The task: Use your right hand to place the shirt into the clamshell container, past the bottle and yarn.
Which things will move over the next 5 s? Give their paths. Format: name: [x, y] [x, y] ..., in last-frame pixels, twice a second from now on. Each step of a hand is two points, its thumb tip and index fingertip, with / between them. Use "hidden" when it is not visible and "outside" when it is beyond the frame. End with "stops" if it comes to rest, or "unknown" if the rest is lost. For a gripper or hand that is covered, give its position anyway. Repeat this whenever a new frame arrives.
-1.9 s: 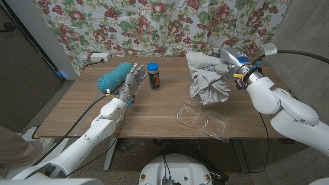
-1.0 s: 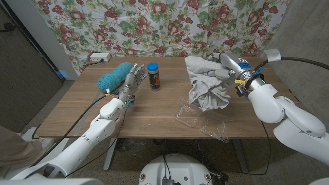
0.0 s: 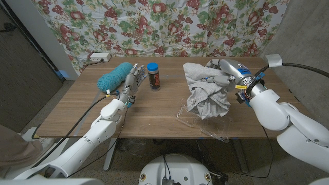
light grey shirt: [207, 90] [208, 95] [207, 101] [207, 106] [206, 110] [205, 113] [204, 114] [203, 115] [203, 117] stops
right robot hand: [202, 80]/[205, 67] [202, 84]/[205, 71] [201, 89]/[204, 76] [200, 94]/[203, 81] [199, 98]/[201, 85] [198, 101]/[200, 88] [197, 102]/[199, 90] [196, 104]/[198, 92] [195, 106]/[197, 94] [195, 107]/[196, 95] [194, 108]/[195, 97]

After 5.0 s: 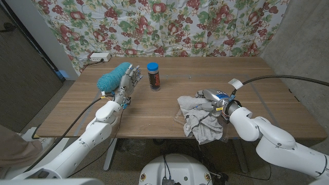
right robot hand: [194, 108]/[195, 97] [193, 109]/[194, 98] [192, 110]/[193, 99] [193, 110]/[194, 99] [196, 106]/[198, 97] [196, 104]/[200, 95] [195, 103]/[199, 94] [195, 103]/[198, 93] [194, 102]/[198, 92] [194, 98]/[198, 89] [194, 92]/[198, 84]

